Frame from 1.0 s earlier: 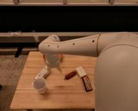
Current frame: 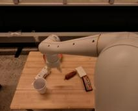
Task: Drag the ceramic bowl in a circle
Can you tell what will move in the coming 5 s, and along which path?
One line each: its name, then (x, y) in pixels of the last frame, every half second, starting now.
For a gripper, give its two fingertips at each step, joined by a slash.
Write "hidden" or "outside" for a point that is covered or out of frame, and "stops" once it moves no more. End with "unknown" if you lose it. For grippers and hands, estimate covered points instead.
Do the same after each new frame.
orange ceramic bowl: (53, 57) (53, 57) (53, 57) (53, 57) (53, 57) (53, 57) (53, 57) (53, 57) (52, 57) (57, 58) (62, 62)
robot's right gripper: (48, 74)/(62, 72) (48, 74)/(62, 72) (48, 74)/(62, 72) (49, 73)/(62, 71) (54, 63)/(66, 63) (57, 56)/(67, 56) (55, 57)/(64, 57) (55, 59)/(65, 59) (59, 60)/(62, 60) (65, 60)/(66, 60) (70, 64)/(71, 64)

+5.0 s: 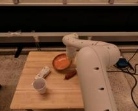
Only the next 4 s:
orange ceramic bowl: (62, 62) (57, 68) (51, 68) (49, 64) (54, 61) (60, 63) (56, 67) (51, 67) (55, 65)
white remote control: (41, 76) (40, 76) (38, 75) (36, 76) stops
robot's right gripper: (70, 64)/(71, 64) (66, 68)/(67, 68) (59, 67)/(60, 67) (57, 63)/(58, 63) (63, 61)/(63, 61) (69, 63)/(70, 63) (65, 66)/(66, 66) (55, 65)/(64, 64) (56, 63)/(69, 62)

